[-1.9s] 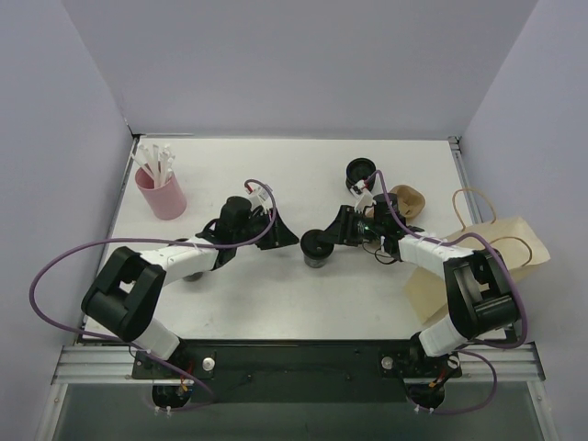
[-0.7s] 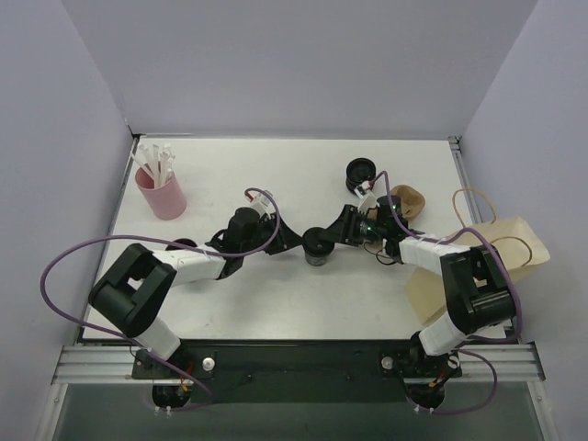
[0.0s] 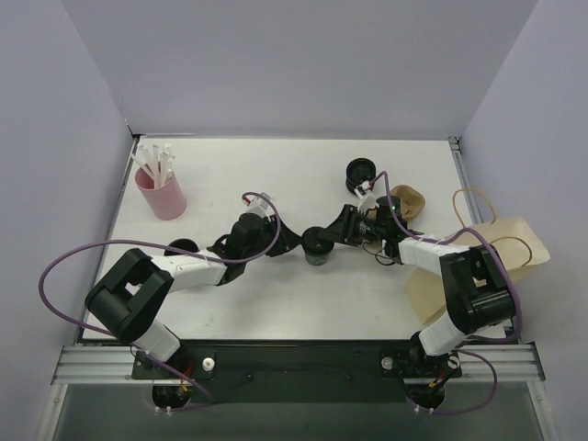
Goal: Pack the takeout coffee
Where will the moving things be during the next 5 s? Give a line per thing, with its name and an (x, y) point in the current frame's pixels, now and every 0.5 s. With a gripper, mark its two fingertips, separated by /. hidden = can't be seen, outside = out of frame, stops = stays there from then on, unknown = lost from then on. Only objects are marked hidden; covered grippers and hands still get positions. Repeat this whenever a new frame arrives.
black lidded coffee cup: (317, 246) (316, 248) (317, 250) (315, 250) (315, 250) (315, 250) (315, 247) (331, 227) (342, 214) stops
robot's left gripper: (293, 245)/(300, 243) (278, 235)/(291, 232) (259, 229)/(278, 229) (241, 258)/(267, 266) (235, 256)/(263, 267) (232, 257)/(260, 267) (229, 255)/(258, 265) (226, 254)/(255, 264) (223, 254)/(253, 263) (212, 249)/(244, 255) (216, 252)/(248, 261)
robot's right gripper: (320, 240)/(325, 242) (320, 239)/(325, 241) (320, 233)/(332, 238) (322, 233)/(342, 231) (309, 252)/(333, 241) (307, 253)/(331, 239) (308, 249)/(329, 237) (330, 215)/(352, 210) (329, 205)/(358, 201) (377, 189)/(417, 189) (415, 250)/(447, 253)

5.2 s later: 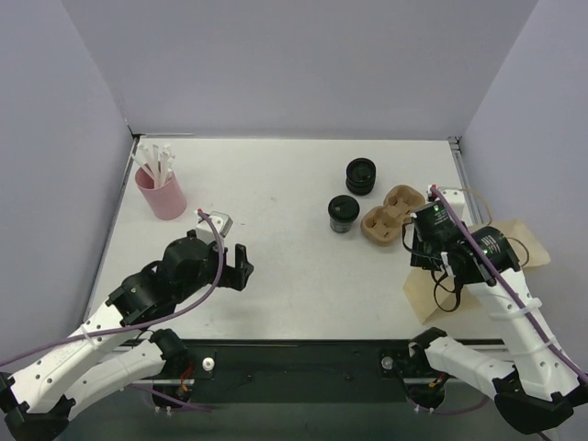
brown paper bag with handles: (475, 268) (428, 277) (354, 263) (307, 248) (298, 243) (299, 241) (300, 239) (298, 239) (298, 239) (299, 243) (299, 248)
robot's left gripper: (221, 256)/(252, 266) (217, 255)/(248, 265) (202, 254)/(235, 260) (179, 253)/(215, 253) (185, 253)/(220, 255) (193, 229)/(227, 227) (229, 223)/(259, 215) (233, 240)/(257, 233) (249, 229)/(249, 229) (246, 236)/(254, 235) (235, 238)/(254, 235)
robot's right gripper: (421, 258)/(433, 259) (396, 265)/(397, 265) (306, 241)/(306, 241) (248, 211)/(255, 212) (241, 195)/(263, 196) (341, 165)/(364, 168) (365, 190)/(385, 196) (373, 202)/(392, 210) (388, 200)/(404, 208) stops

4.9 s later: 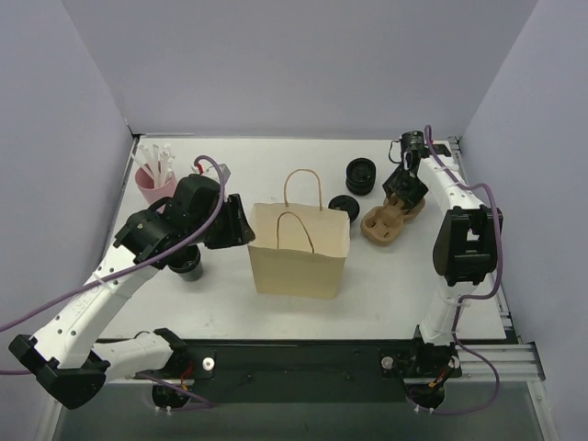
robot's right gripper: (391, 198)/(401, 207) (390, 203)/(401, 211) (389, 206)/(399, 213) (391, 208)/(397, 212) (388, 206)/(397, 214) (387, 207)/(396, 213) (385, 205)/(398, 215) (386, 207)/(397, 215) (387, 209)/(396, 215) stops

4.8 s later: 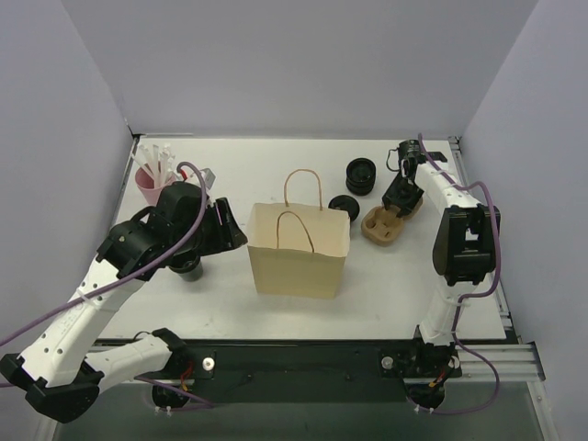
brown paper bag with handles: (299, 248) (299, 248) (299, 248) (299, 248) (299, 248) (299, 251) (299, 257) (302, 261) (304, 265) stops
brown pulp cup carrier: (392, 213) (396, 209) (412, 181) (367, 158) (313, 187) (302, 212) (303, 234) (304, 244) (305, 251) hidden hidden
robot's left gripper: (226, 243)/(246, 239) (225, 245)/(245, 241) (225, 242)/(244, 238) (230, 239)/(250, 235) (237, 236)/(249, 234) (246, 232)/(246, 232) (249, 231)/(249, 231) (253, 231)/(253, 231) (256, 231)/(256, 231) (258, 235)/(258, 235) (245, 231)/(262, 229)
robot's right gripper: (389, 210)/(396, 214) (394, 205)/(402, 210) (409, 178)/(418, 181) (364, 162)/(374, 159) (312, 191)/(318, 184) (294, 225)/(299, 216) (302, 241)/(306, 232) (303, 248)/(307, 239) (311, 258)/(313, 251) (313, 264)/(315, 258) (307, 245)/(313, 235)

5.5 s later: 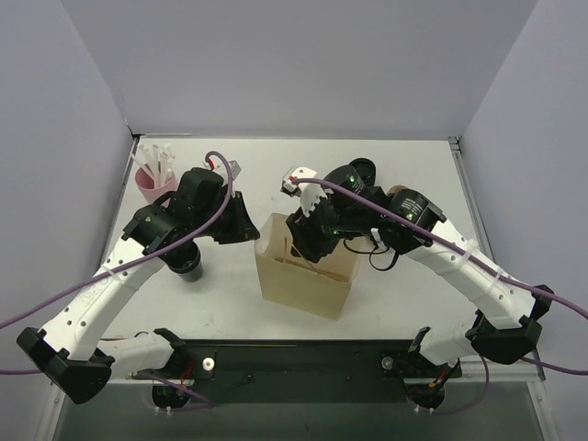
brown paper bag with handles: (307, 266) (307, 266) (306, 266) (306, 266) (307, 265) (312, 262) (311, 263) (311, 262) (319, 264) (336, 276) (338, 284)
robot's left gripper: (254, 235)/(259, 234) (256, 238)/(257, 238) (257, 238)/(257, 238) (247, 227)/(260, 224) (253, 249)/(263, 242) (264, 243)/(274, 233) (270, 241)/(278, 227) (284, 249)/(291, 239) (287, 252)/(287, 252) (283, 269)/(283, 269) (287, 280)/(287, 280)
robot's right gripper: (293, 252)/(300, 243) (280, 273)/(284, 264) (286, 283)/(290, 274) (290, 280)/(294, 271) (292, 271)/(299, 258) (302, 256)/(309, 248) (299, 257)/(306, 249) (300, 259)/(306, 251) (303, 256)/(310, 248) (306, 251)/(314, 244) (305, 256)/(308, 253)

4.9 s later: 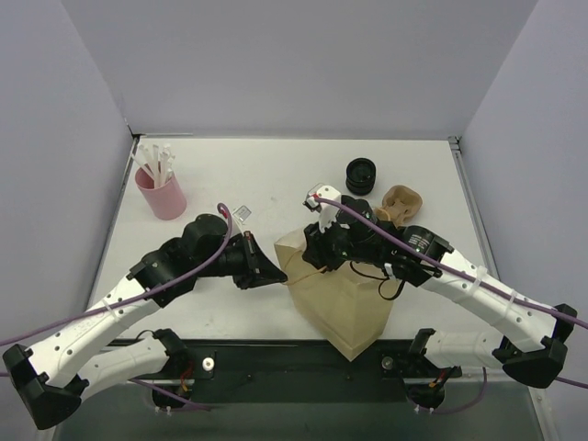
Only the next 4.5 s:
brown paper bag with handles: (338, 285) (336, 283) (315, 271) (295, 259) (287, 259) (287, 257) (289, 255) (291, 252) (290, 253) (288, 257)
robot's left gripper: (286, 278)/(286, 278) (281, 279)/(289, 275) (224, 216)/(240, 207) (222, 213)/(240, 208) (226, 222)/(244, 217) (239, 219)/(247, 218) (244, 219)/(244, 219) stops
robot's right gripper: (305, 256)/(310, 251) (301, 259)/(302, 258) (285, 257)/(285, 257) (264, 252)/(264, 252) (261, 260)/(265, 243) (272, 255)/(280, 232) (280, 253)/(290, 233) (283, 240)/(294, 224) (281, 231)/(293, 217) (281, 223)/(295, 210)

